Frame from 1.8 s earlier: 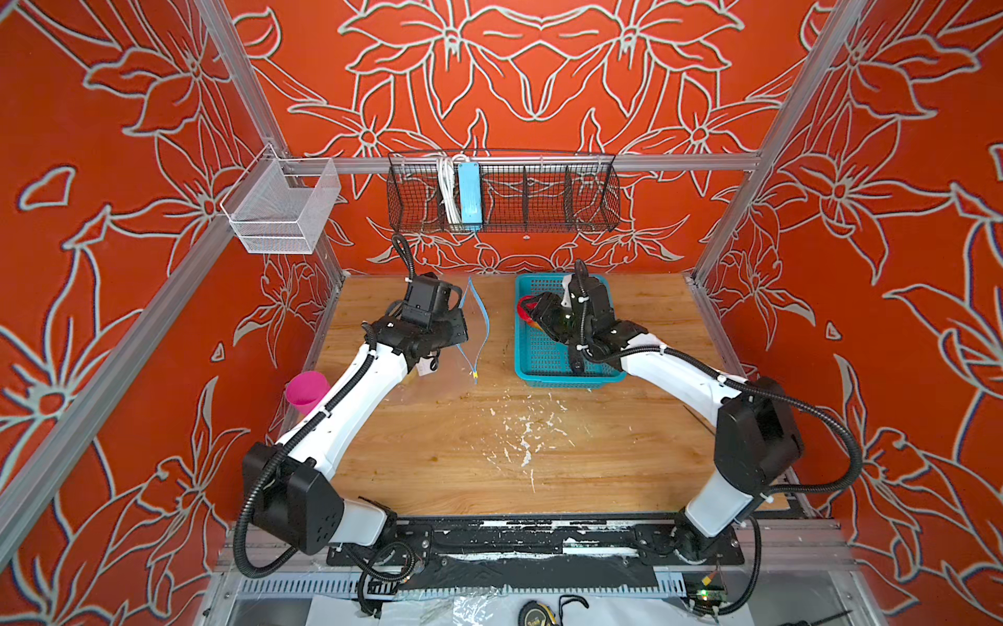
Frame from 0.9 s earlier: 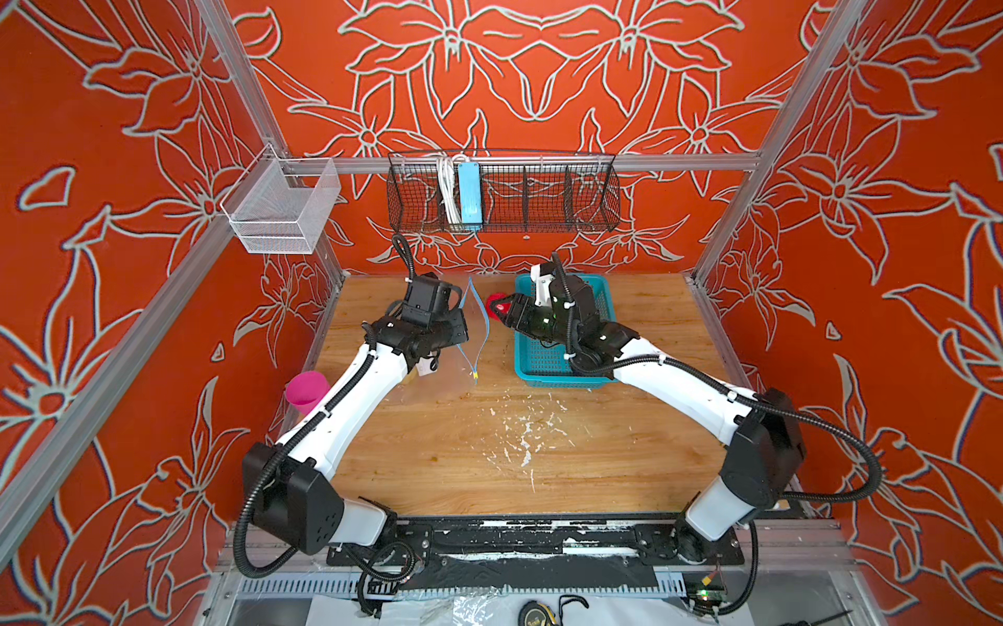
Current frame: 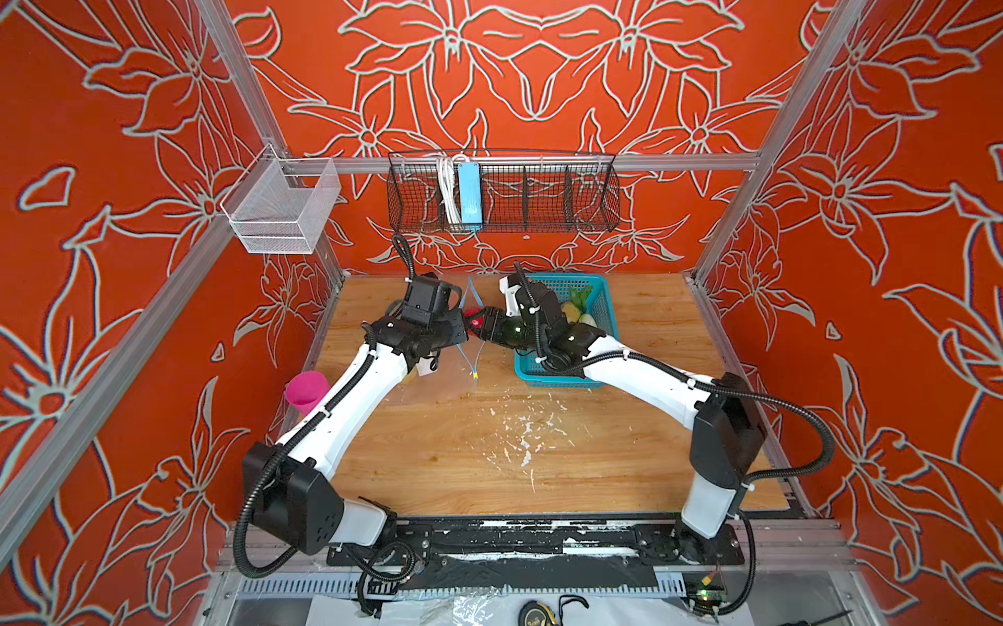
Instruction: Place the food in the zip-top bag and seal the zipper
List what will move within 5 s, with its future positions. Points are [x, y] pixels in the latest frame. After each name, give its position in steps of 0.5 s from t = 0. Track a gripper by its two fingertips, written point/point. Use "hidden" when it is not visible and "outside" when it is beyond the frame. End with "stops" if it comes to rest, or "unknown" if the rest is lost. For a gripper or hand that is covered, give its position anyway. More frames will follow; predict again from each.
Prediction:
round red fruit: [476, 322] [475, 329] [434, 364] [409, 386] stops
right gripper: [472, 316]/[476, 335] [470, 321]/[473, 340] [466, 319]/[473, 339] [465, 315]/[476, 336] [477, 314]/[488, 336] [494, 316]/[505, 338] [512, 315]/[521, 338] [527, 315]/[535, 339] [526, 310]/[537, 332] [527, 303]/[539, 322] [530, 299]/[541, 318]

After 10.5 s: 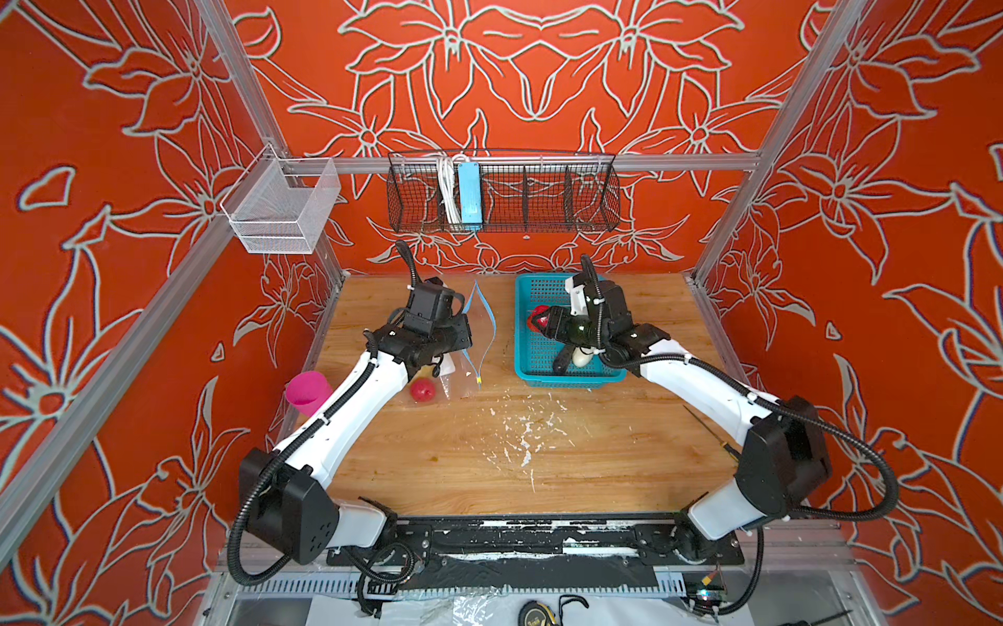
round red fruit: [541, 319] [534, 323] [522, 326] [508, 329] [494, 331] [492, 334] [491, 340] [484, 345] [444, 367] [420, 380] [420, 380]
right gripper: [533, 315]/[544, 333] [527, 320]/[538, 340] [512, 325]/[525, 345] [499, 327]/[511, 347] [486, 328]/[497, 348] [485, 329]/[494, 351] [484, 333]/[492, 355] [477, 336]/[484, 359] [473, 336]/[480, 361] [477, 334]/[486, 360] [486, 333]/[496, 358]

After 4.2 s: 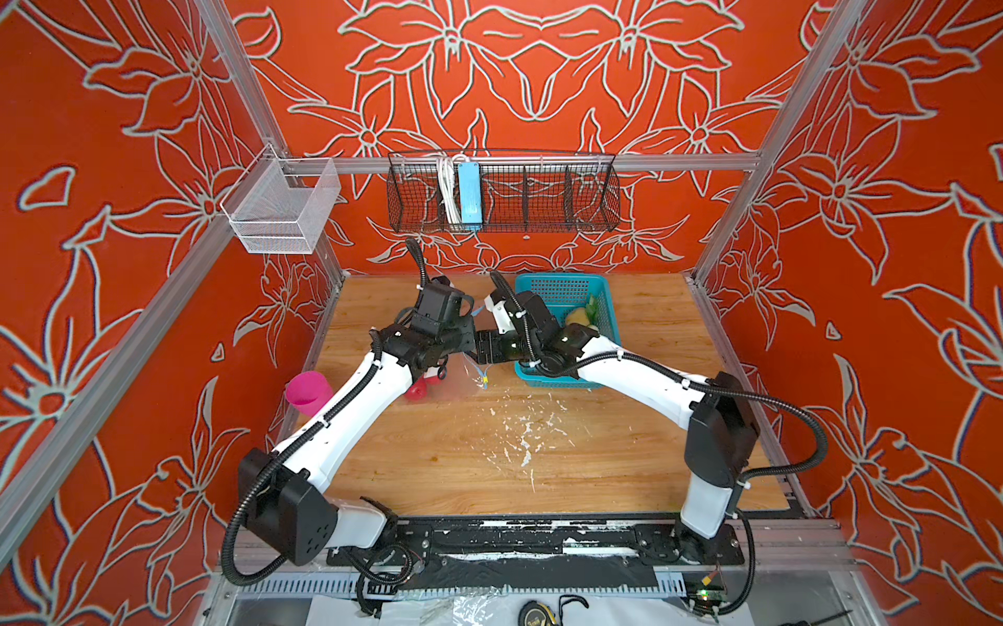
right gripper: [472, 335]/[480, 362] [481, 334]/[490, 359] [490, 332]/[500, 357] [502, 330]/[512, 353] [516, 329]/[526, 351] [529, 339]/[542, 359] [536, 346]/[554, 365] [541, 350]/[560, 370] [544, 354]/[561, 371] stops

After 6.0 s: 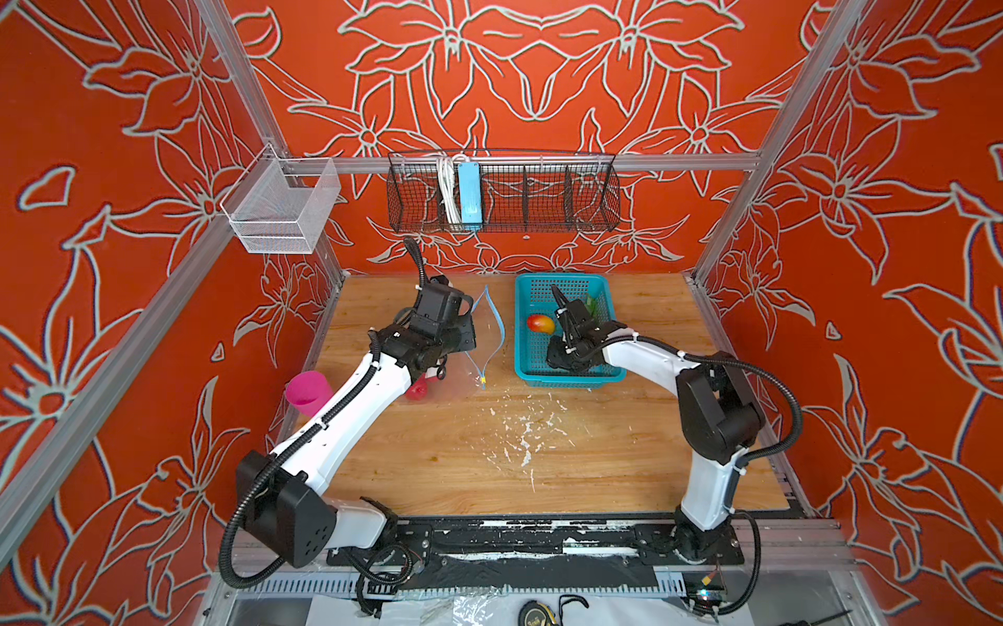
dark purple eggplant: [561, 347] [563, 340] [563, 327] [546, 317] [527, 311] [510, 309] [492, 307] [486, 316] [483, 330] [473, 347] [460, 364]
right gripper: [549, 357]/[561, 368] [549, 352]/[561, 363] [549, 340]/[559, 352] [532, 337]/[544, 349] [515, 333]/[528, 347] [498, 332]/[512, 346] [481, 330]/[495, 345] [475, 336]/[490, 351] [472, 341]/[486, 356] stops

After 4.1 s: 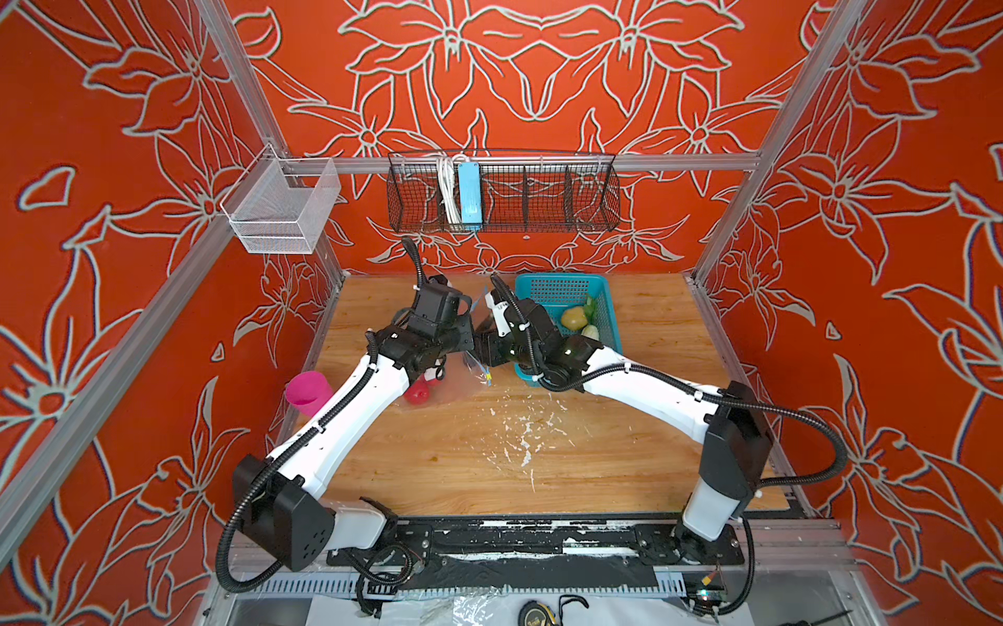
dark purple eggplant: [483, 333] [470, 351] [458, 368] stops
right gripper: [472, 341]/[486, 357] [471, 339]/[483, 359] [470, 336]/[481, 362] [470, 335]/[481, 360] [485, 329]/[494, 354] [509, 323]/[517, 346] [522, 321]/[530, 343] stops

